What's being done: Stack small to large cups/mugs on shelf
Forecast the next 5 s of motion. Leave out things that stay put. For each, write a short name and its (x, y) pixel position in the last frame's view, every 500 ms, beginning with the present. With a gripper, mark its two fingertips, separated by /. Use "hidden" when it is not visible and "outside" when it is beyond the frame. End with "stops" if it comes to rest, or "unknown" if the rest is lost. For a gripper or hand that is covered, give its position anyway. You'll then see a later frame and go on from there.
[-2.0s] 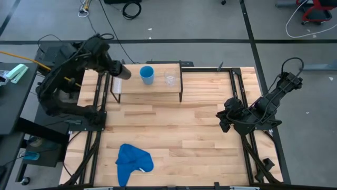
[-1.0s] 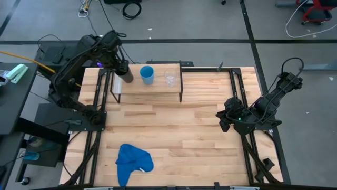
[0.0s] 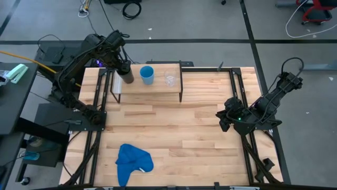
robot's left gripper: (118, 69)/(119, 70) (118, 69)/(119, 70) (117, 70)/(120, 70) (115, 70)/(119, 70) (107, 71)/(111, 72) (99, 76)/(102, 77) (92, 76)/(92, 78) (95, 83)/(94, 86) (92, 77)/(92, 81) (91, 71)/(92, 75) (92, 72)/(94, 75)
robot's right gripper: (216, 115)/(218, 113) (216, 115)/(218, 113) (216, 115)/(218, 113) (216, 115)/(218, 113) (216, 116)/(217, 114) (215, 119)/(217, 117) (209, 124)/(209, 122) (228, 102)/(226, 100) (268, 69)/(265, 66) (284, 58)/(281, 56) (257, 88)/(254, 85)

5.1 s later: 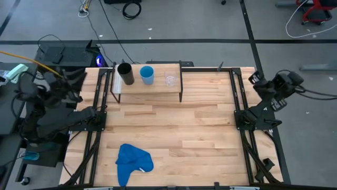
robot's left gripper: (87, 69)/(89, 72) (76, 62)/(80, 65) (87, 71)/(89, 75) (100, 89)/(99, 92) (119, 96)/(118, 99) (127, 100)/(126, 103) (131, 103)/(131, 106) (131, 103)/(131, 105) (130, 97)/(131, 100) (131, 101)/(131, 105) (131, 105)/(131, 109)
robot's right gripper: (255, 90)/(252, 87) (264, 67)/(263, 64) (263, 70)/(261, 67) (246, 97)/(244, 94) (232, 111)/(230, 109) (225, 115)/(223, 113) (219, 118)/(218, 116) (218, 119)/(217, 117) (218, 126)/(217, 123) (219, 128)/(218, 126) (219, 129)/(218, 126)

